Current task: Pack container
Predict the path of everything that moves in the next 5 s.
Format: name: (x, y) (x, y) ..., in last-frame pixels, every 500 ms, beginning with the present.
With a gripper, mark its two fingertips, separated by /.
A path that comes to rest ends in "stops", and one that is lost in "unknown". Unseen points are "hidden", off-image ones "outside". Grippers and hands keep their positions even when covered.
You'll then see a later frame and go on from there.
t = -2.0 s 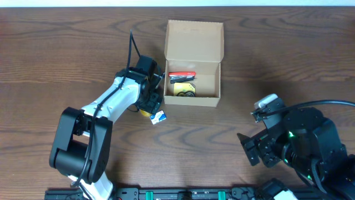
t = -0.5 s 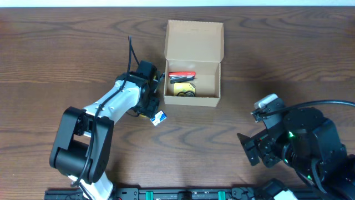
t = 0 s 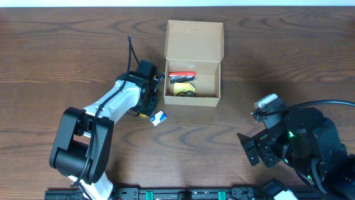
left gripper: (136, 109)/(151, 113) (133, 109)/(148, 113) (133, 82)/(149, 85) (154, 77)/(168, 82) (179, 78)/(192, 86) (196, 82)/(208, 91) (199, 85)/(211, 94) (199, 85)/(211, 94) (200, 87)/(212, 96) (200, 88)/(212, 97) (203, 86)/(210, 98)

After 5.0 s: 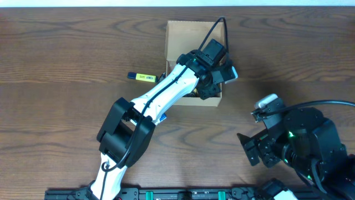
left gripper: (203, 86)/(210, 98) (205, 85)/(209, 101) (175, 66)/(184, 80) (145, 47)/(160, 60) (103, 39)/(121, 42) (80, 40)/(98, 35) (83, 54)/(100, 51) (102, 77)/(118, 81) (122, 100)/(136, 112) (133, 107)/(146, 118) (143, 114)/(156, 124)

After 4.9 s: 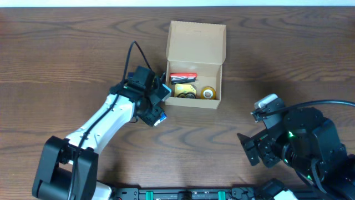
left gripper: (141, 113)/(154, 124) (148, 115)/(162, 126) (148, 116)/(161, 127) (148, 117)/(161, 128) (147, 118)/(160, 129) (142, 124)/(156, 133) (140, 128)/(154, 136) (142, 127)/(158, 132) (144, 118)/(160, 120) (146, 117)/(162, 119) (148, 116)/(164, 119)

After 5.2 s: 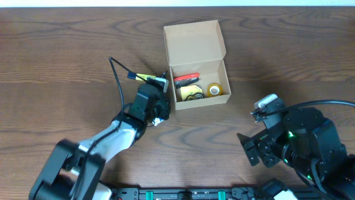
small blue and white box: (158, 118) (158, 118) (158, 118) (158, 118) (158, 117) (158, 116) (159, 115) hidden hidden hidden (200, 51)
left gripper: (149, 116)/(165, 118) (149, 119)/(164, 128) (148, 124)/(162, 135) (148, 126)/(160, 136) (148, 125)/(159, 134) (148, 124)/(158, 133) (149, 123)/(158, 132) (148, 113)/(158, 121) (153, 94)/(163, 101) (171, 70)/(179, 78) (184, 58)/(190, 68)

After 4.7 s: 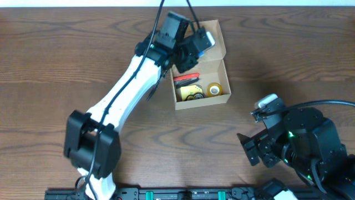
small blue and white box: (198, 52) (201, 50) (204, 56) (210, 69) (213, 75) (212, 76) stops
left gripper: (183, 59)/(189, 68) (184, 57)/(191, 67) (189, 60)/(194, 70) (197, 68)/(200, 79) (202, 71)/(204, 83) (202, 71)/(204, 83) (201, 70)/(204, 83) (200, 62)/(206, 77) (181, 72)/(191, 84) (168, 75)/(181, 83) (148, 62)/(163, 66)

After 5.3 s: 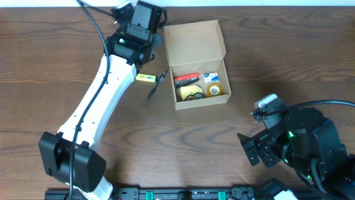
yellow highlighter: (145, 77) (145, 77) (145, 77) (145, 77) (145, 77) (145, 78) (145, 78) (145, 79) (147, 76) (154, 60) hidden
left gripper: (136, 54)/(151, 56) (142, 51)/(143, 67) (143, 69)/(141, 84) (144, 68)/(143, 83) (141, 68)/(139, 83) (141, 69)/(140, 84) (138, 70)/(137, 83) (136, 72)/(136, 83) (138, 72)/(139, 81) (155, 62)/(156, 72) (181, 66)/(182, 76)

